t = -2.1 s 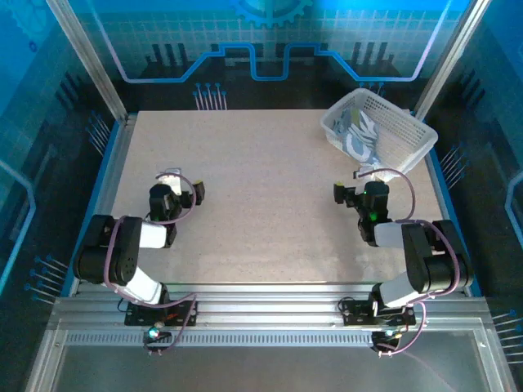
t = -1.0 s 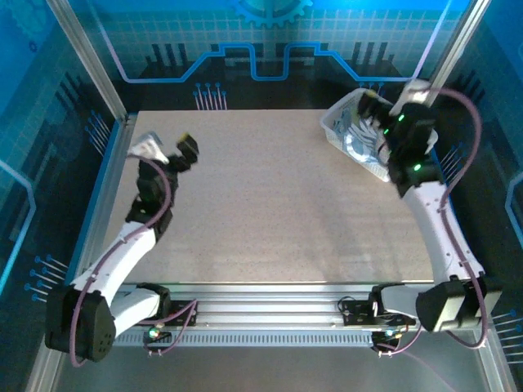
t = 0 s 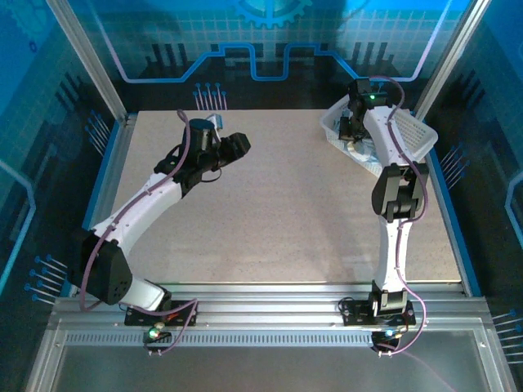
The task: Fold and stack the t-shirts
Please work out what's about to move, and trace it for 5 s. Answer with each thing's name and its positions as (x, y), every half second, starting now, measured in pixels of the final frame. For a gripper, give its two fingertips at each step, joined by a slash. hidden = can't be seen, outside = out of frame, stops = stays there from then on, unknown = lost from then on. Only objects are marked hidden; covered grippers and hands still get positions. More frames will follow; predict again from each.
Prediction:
light blue printed t-shirt: (358, 137) (358, 118) (321, 124) (246, 189) (233, 201) (233, 201) (245, 192) (252, 175) (251, 158) (239, 165) (238, 166)
robot's left gripper: (231, 144)/(244, 138) (233, 144)/(243, 140) (211, 146)/(221, 141) (202, 157)/(215, 152) (270, 191)/(288, 195) (279, 194)/(287, 196) (306, 149)/(307, 149) (262, 29)/(263, 29) (153, 128)/(153, 128) (156, 176)/(156, 176) (158, 176)/(158, 176)
robot's right gripper: (352, 136)/(353, 136) (376, 73)/(376, 73) (317, 8)/(317, 8) (254, 141)/(270, 146) (319, 179)/(331, 186) (345, 174)/(358, 183) (346, 180)/(358, 188) (343, 179)/(354, 187) (304, 192)/(316, 200) (286, 175)/(296, 185) (268, 173)/(275, 183)

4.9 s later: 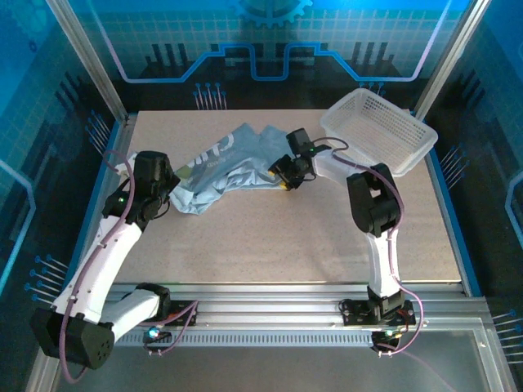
light blue printed t-shirt: (239, 165) (236, 168) (250, 183) (260, 191) (276, 184) (314, 164) (317, 133) (298, 144) (280, 186) (263, 216) (248, 194)
robot's left gripper: (158, 174)/(158, 174) (157, 205)/(157, 205) (174, 234)/(174, 233) (205, 218)/(221, 215) (262, 228)/(278, 236) (281, 206)/(281, 207) (286, 137)/(286, 137) (167, 188)/(178, 177) (181, 222)/(190, 215) (279, 217)/(287, 216) (264, 181)/(271, 178)
robot's right gripper: (273, 172)/(280, 182) (273, 175)/(273, 175) (307, 139)/(308, 139) (312, 130)/(312, 130) (315, 136)/(315, 136) (343, 114)/(344, 115) (383, 20)/(383, 20) (253, 109)/(264, 119) (299, 158)/(306, 163) (319, 229)/(324, 233) (305, 169)/(313, 175)

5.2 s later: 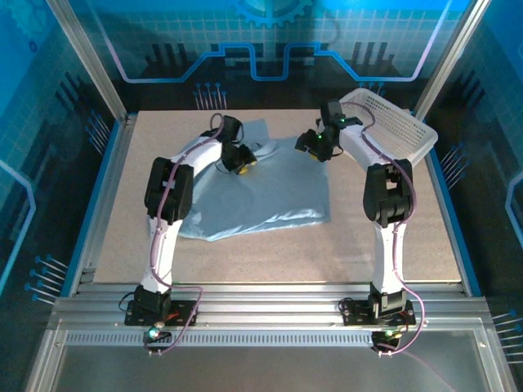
robot's left gripper: (244, 166)/(251, 161) (258, 170)/(267, 165) (272, 187)/(280, 183) (274, 187)/(281, 184) (277, 187)/(284, 184) (277, 186)/(284, 184) (278, 187)/(284, 184) (278, 186)/(284, 184) (278, 187)/(284, 185) (278, 186)/(284, 184) (275, 184)/(288, 180)
robot's right gripper: (300, 147)/(311, 154) (323, 182)/(329, 188) (321, 200)/(324, 205) (327, 197)/(327, 198) (320, 197)/(327, 205) (319, 195)/(325, 200) (321, 197)/(326, 200) (322, 201)/(328, 206) (321, 200)/(321, 200) (332, 209)/(333, 209) (339, 238)/(349, 245)

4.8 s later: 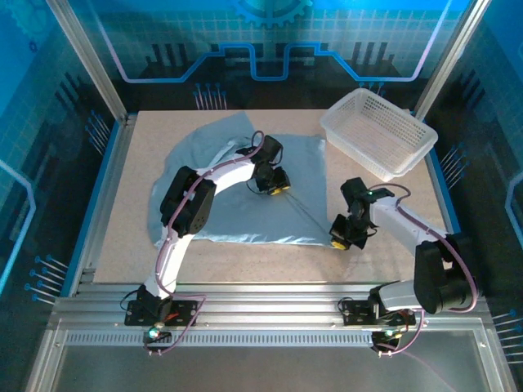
light blue printed t-shirt: (240, 187) (240, 186) (240, 186) (241, 183) (241, 180) (240, 184) (242, 190) (248, 193) (242, 189) (234, 185) (230, 176)
robot's left gripper: (278, 186)/(285, 184) (230, 181)/(243, 176) (149, 249)/(158, 239) (168, 246)/(171, 244) (165, 231)/(165, 231) (155, 245)/(167, 235) (176, 190)/(186, 182) (203, 149)/(209, 144) (166, 147)/(172, 140) (188, 172)/(196, 164) (193, 154)/(201, 146)
robot's right gripper: (337, 242)/(338, 243) (335, 239)/(345, 246) (333, 241)/(337, 244) (336, 225)/(336, 226) (337, 207)/(337, 207) (340, 208)/(341, 208) (351, 232)/(351, 232) (347, 215)/(357, 222) (309, 182)/(319, 186) (290, 183)/(300, 187) (290, 173)/(299, 178)

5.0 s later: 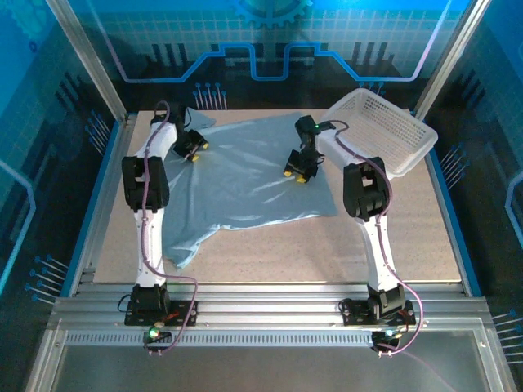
robot's left gripper: (193, 154)/(201, 147) (176, 168)/(186, 161) (193, 253)/(202, 249) (168, 273)/(182, 266) (175, 257)/(186, 251) (179, 236)/(179, 235) (167, 243)/(167, 242) (166, 242)/(167, 242) (161, 249)/(161, 248) (158, 261)/(158, 261) (157, 212)/(157, 212)
robot's right gripper: (290, 174)/(299, 179) (297, 169)/(308, 175) (278, 200)/(287, 203) (296, 201)/(305, 205) (299, 202)/(307, 206) (316, 201)/(324, 206) (333, 200)/(342, 207) (335, 200)/(341, 205) (341, 204)/(341, 204) (349, 226)/(349, 227) (341, 199)/(341, 199)

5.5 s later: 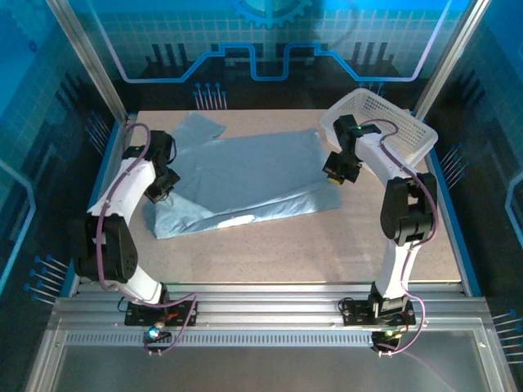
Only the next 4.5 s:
light blue printed t-shirt: (236, 176) (236, 173) (235, 171) (235, 170) (235, 170) (235, 170) (237, 173) (241, 185) (241, 193) (241, 193)
robot's left gripper: (158, 190)/(158, 190) (155, 167)/(156, 167) (158, 167)/(158, 167) (155, 160)/(156, 160) (143, 183)/(157, 173) (145, 230)/(149, 215) (141, 221)/(141, 221) (142, 237)/(142, 237) (147, 224)/(154, 213) (186, 220)/(192, 210)
robot's right gripper: (335, 178)/(335, 179) (334, 171)/(335, 171) (333, 171)/(333, 171) (332, 168)/(332, 168) (327, 170)/(339, 177) (323, 190)/(332, 196) (326, 194)/(330, 196) (343, 224)/(347, 226) (324, 205)/(336, 209) (289, 193)/(301, 198)

